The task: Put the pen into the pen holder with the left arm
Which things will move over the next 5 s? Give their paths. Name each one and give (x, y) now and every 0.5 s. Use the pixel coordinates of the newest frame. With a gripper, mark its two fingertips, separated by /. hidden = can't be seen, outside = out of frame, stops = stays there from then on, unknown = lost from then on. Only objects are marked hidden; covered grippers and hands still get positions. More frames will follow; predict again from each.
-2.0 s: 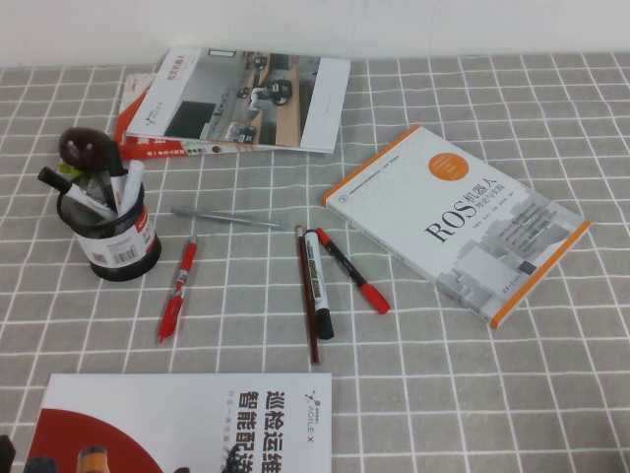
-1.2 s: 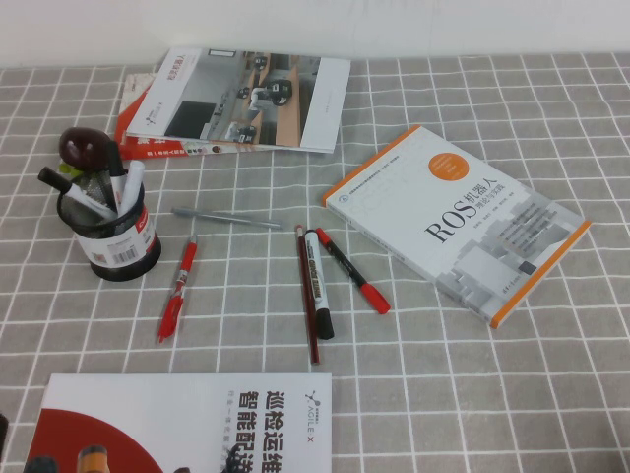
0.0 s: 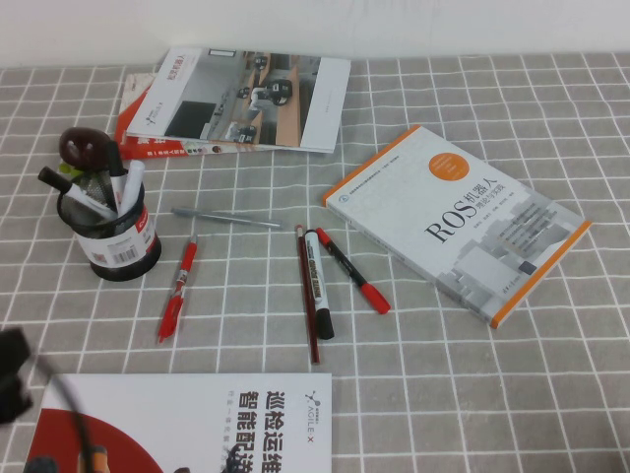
dark red pencil: (307, 295) (307, 295) (307, 295) (307, 295) (307, 295) (307, 295) (307, 295) (307, 295) (306, 295) (299, 296) (284, 289)
white marker with black cap: (318, 285) (318, 285) (318, 285) (318, 285) (318, 285) (318, 285) (324, 284) (333, 282) (337, 282) (339, 284) (348, 293)
robot's left gripper: (14, 341)/(14, 341) (94, 266)/(94, 266) (232, 254)/(232, 254) (301, 256)/(301, 256) (280, 266)/(309, 275) (271, 263)/(304, 269) (276, 280)/(308, 285) (290, 281)/(322, 285) (291, 289)/(320, 294) (292, 292)/(301, 295) (289, 296)/(291, 298)

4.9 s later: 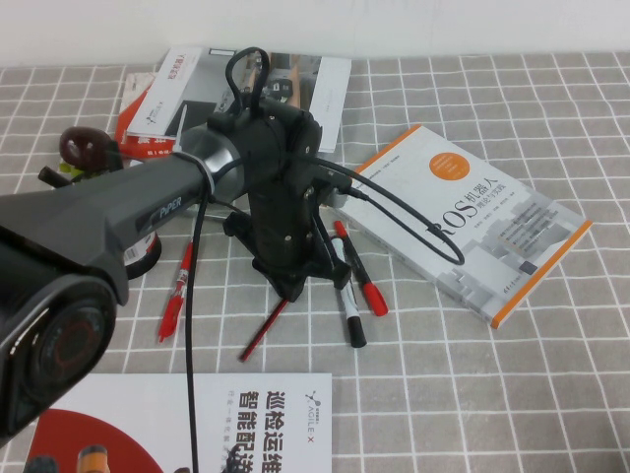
dark red pencil: (285, 302) (282, 241) (254, 186) (120, 131) (68, 121) (71, 139) (81, 166) (69, 191) (65, 196) stops
robot's left gripper: (289, 297)/(292, 298) (287, 258)/(289, 259) (257, 179)/(260, 180) (149, 143)/(152, 143) (55, 133)/(57, 133) (72, 145)/(74, 145) (68, 156)/(83, 156) (29, 123)/(70, 121) outside outside outside

